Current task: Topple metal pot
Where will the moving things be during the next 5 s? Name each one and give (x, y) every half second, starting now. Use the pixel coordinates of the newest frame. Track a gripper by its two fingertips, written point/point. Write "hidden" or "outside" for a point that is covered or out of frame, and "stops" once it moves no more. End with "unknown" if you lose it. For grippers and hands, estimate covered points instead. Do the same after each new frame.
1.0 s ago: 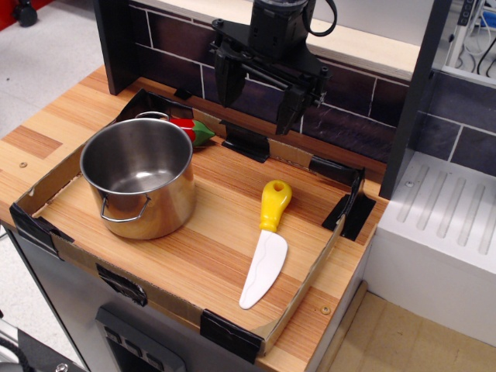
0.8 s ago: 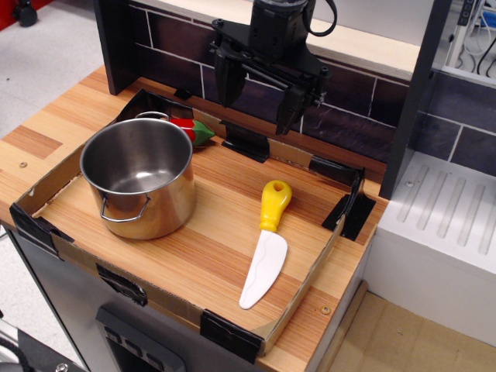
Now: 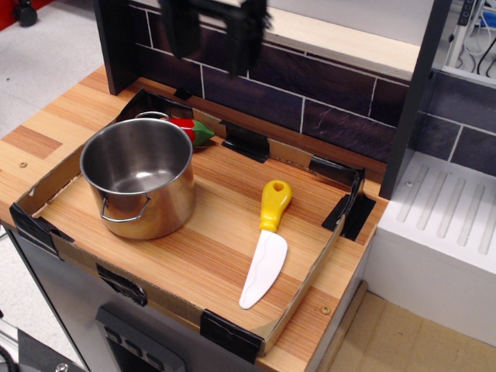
metal pot: (139, 177) (139, 177) (139, 177) (139, 177) (139, 177) (140, 179) (145, 188) (132, 162) (119, 144) (124, 159) (132, 166)
black robot gripper: (182, 57)/(239, 75) (127, 65)/(176, 87) (67, 97)/(108, 123) (81, 118)/(120, 142) (88, 132)/(129, 157) (92, 141)/(119, 160) (95, 153)/(106, 160) (84, 125)/(95, 133) (73, 108)/(84, 119) (85, 119)/(96, 134) (95, 128)/(114, 151)

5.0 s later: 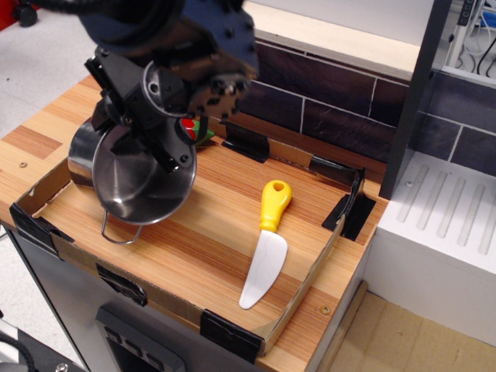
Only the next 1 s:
metal pot: (132, 166) (155, 166) (184, 157)
black robot gripper: (95, 128)/(114, 151) (84, 115)/(127, 151) (79, 100)/(136, 136)

